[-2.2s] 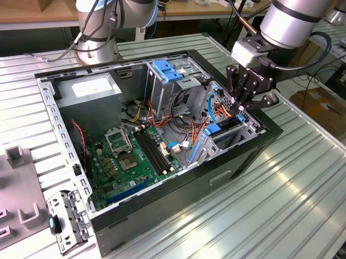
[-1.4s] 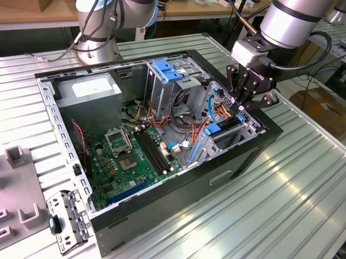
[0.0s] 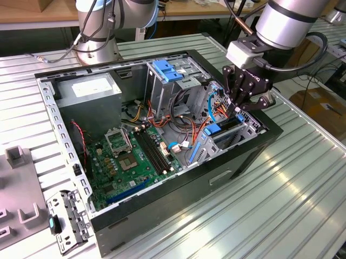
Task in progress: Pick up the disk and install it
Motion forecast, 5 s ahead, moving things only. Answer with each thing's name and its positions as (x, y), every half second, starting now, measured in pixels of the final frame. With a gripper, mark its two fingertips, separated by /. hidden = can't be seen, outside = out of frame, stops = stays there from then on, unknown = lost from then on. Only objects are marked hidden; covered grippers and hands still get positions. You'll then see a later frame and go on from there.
gripper: (231, 113)/(231, 113) (231, 113)/(231, 113) (231, 113)/(231, 113) (234, 108)/(234, 108) (238, 98)/(238, 98) (233, 91)/(233, 92) (227, 86)/(227, 86) (222, 83)/(222, 83) (223, 87)/(223, 87) (220, 86)/(225, 89) (219, 85)/(223, 88)

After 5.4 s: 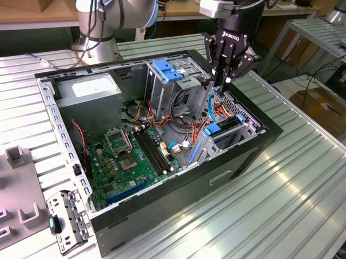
gripper: (219, 86)/(223, 89) (217, 86)/(224, 90) (218, 89)/(225, 92) (220, 92)/(226, 96) (222, 96)/(224, 97) (222, 98)/(224, 99) (222, 98)/(224, 99) (217, 101)/(219, 102) stops

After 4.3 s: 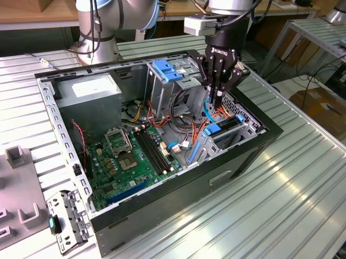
gripper: (215, 102)/(217, 103) (215, 102)/(217, 103) (215, 102)/(217, 103) (215, 102)/(217, 103) (215, 102)/(217, 104) (213, 103)/(215, 104) (214, 105)/(216, 106) (217, 107)/(219, 109) (221, 107)/(223, 108) stops

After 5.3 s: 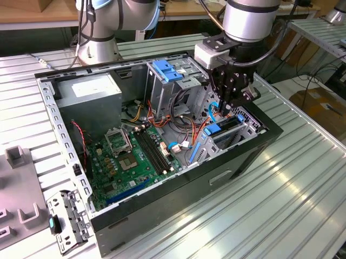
gripper: (224, 110)/(225, 112) (224, 110)/(226, 112) (225, 112)/(227, 114) (226, 116)/(227, 118) stops

